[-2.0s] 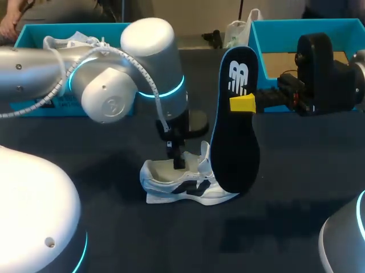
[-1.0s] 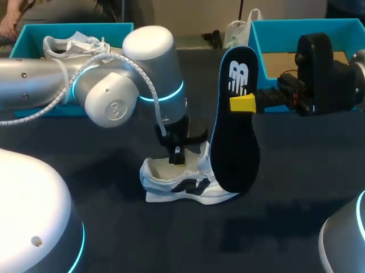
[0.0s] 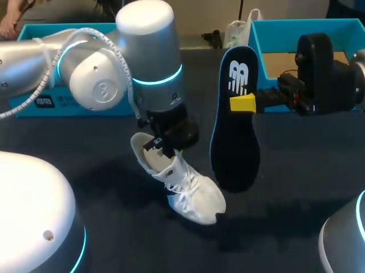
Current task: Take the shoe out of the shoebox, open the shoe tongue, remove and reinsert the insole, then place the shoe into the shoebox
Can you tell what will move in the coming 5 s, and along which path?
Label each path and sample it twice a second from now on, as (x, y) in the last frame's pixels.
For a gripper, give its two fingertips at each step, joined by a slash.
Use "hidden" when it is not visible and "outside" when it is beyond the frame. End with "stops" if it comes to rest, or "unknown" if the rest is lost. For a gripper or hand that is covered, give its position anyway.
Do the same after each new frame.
white sneaker: (180, 181) (170, 179) (167, 192) (170, 195) (173, 197) stops
black and blue insole: (236, 122) (236, 122) (236, 122) (236, 122) (236, 122) (236, 122) (236, 122) (236, 122) (238, 122) (240, 121) (243, 106)
robot's left gripper: (176, 159)/(174, 160) (171, 156)/(170, 156) (171, 169)/(169, 170) (176, 176)/(175, 176) (183, 177)/(181, 177) (194, 174)/(179, 174) (202, 145)/(173, 152) (183, 120)/(159, 133) (174, 104)/(158, 122) (165, 82)/(158, 105) (163, 75)/(161, 99)
robot's right gripper: (230, 106)/(230, 105) (230, 106)/(230, 105) (230, 106)/(230, 105) (230, 106)/(230, 105) (230, 106)/(230, 105) (230, 106)/(230, 105) (230, 106)/(230, 105) (230, 106)/(230, 105) (230, 106)/(230, 105) (230, 105)/(230, 105) (238, 83)/(238, 83)

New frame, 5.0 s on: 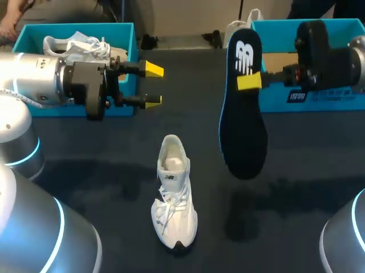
black and blue insole: (244, 107) (234, 90) (217, 83) (205, 80) (199, 86) (190, 92) (186, 90) (187, 88) stops
robot's left gripper: (163, 75)/(161, 99) (160, 76)/(160, 101) (160, 76)/(160, 101) (160, 76)/(160, 100) (161, 76)/(160, 100) (160, 77)/(160, 103) (157, 77)/(158, 102) (164, 74)/(165, 99) (178, 72)/(175, 97) (180, 75)/(177, 89) (182, 78)/(180, 85)
robot's right gripper: (238, 86)/(237, 86) (230, 69)/(230, 69) (211, 57)/(211, 58) (200, 54)/(200, 55) (194, 62)/(194, 63) (189, 68)/(189, 69) (180, 61)/(180, 62) (178, 64)/(178, 64) stops

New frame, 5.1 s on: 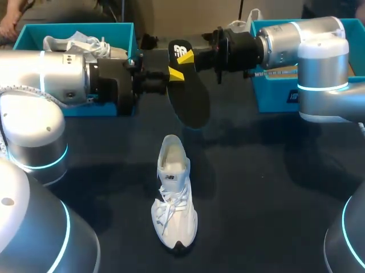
black and blue insole: (188, 86) (177, 88) (166, 91) (155, 93) (151, 83) (149, 77) (148, 73) (146, 72) (139, 75) (142, 84) (152, 97)
robot's left gripper: (183, 78)/(181, 84) (184, 80)/(184, 82) (175, 85)/(175, 87) (153, 89)/(153, 91) (149, 81)/(149, 83) (146, 79)/(145, 81) (145, 77)/(145, 78) (148, 77)/(148, 79) (134, 76)/(134, 76) (138, 79)/(137, 79) (148, 85)/(148, 84)
robot's right gripper: (178, 63)/(178, 64) (178, 63)/(178, 64) (183, 55)/(184, 73) (192, 52)/(192, 83) stops

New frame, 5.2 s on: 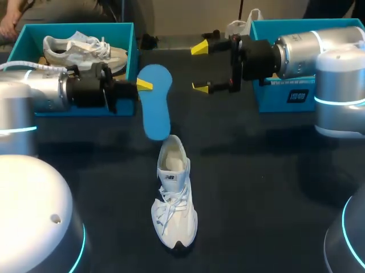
black and blue insole: (155, 101) (159, 104) stops
robot's right gripper: (191, 55)/(193, 85) (187, 55)/(198, 82) (175, 43)/(197, 70) (156, 35)/(187, 58) (144, 40)/(181, 56) (134, 46)/(174, 55) (125, 45)/(165, 50) (135, 44)/(174, 53) (153, 49)/(188, 65) (167, 51)/(195, 73) (179, 54)/(198, 82)

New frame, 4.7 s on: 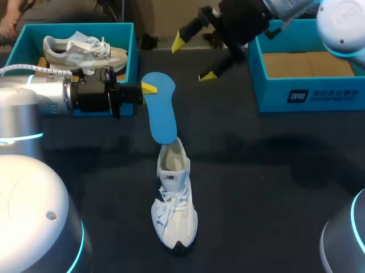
black and blue insole: (160, 106) (158, 104) (149, 94) (145, 76) (143, 67) (139, 60) (134, 54) (132, 56) (129, 67) (129, 75) (132, 84)
robot's left gripper: (157, 93)/(156, 91) (154, 89)/(154, 88) (145, 83)/(145, 81) (142, 71)/(142, 71) (142, 72)/(142, 72) (135, 64)/(135, 65) (134, 64)/(134, 65) (129, 66)/(130, 68) (128, 71)/(129, 73) (128, 74)/(129, 76) (129, 79)/(130, 81)
robot's right gripper: (174, 53)/(198, 77) (183, 56)/(197, 85) (187, 61)/(194, 91) (188, 65)/(192, 94) stops

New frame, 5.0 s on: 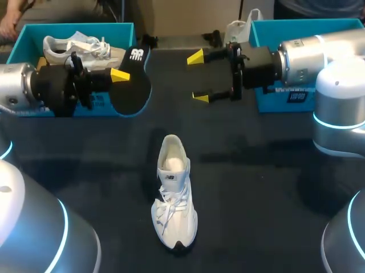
black and blue insole: (132, 84) (133, 82) (141, 89) (147, 92) (154, 92) (161, 92) (163, 93) (164, 94) stops
robot's left gripper: (129, 79)/(130, 81) (130, 77)/(130, 79) (139, 83)/(139, 84) (142, 88)/(142, 89) (151, 88)/(151, 89) (158, 88)/(158, 89) (161, 90)/(161, 91) (160, 91)/(160, 92) (161, 91)/(161, 93) (161, 91)/(161, 93) (150, 82)/(148, 104)
robot's right gripper: (187, 64)/(192, 94) (188, 64)/(192, 94) (177, 80)/(184, 105) (172, 82)/(179, 106) (164, 89)/(171, 111) (159, 97)/(165, 113) (160, 101)/(164, 110) (161, 102)/(164, 110) (162, 103)/(164, 109) (163, 106)/(164, 107) (166, 107)/(166, 107)

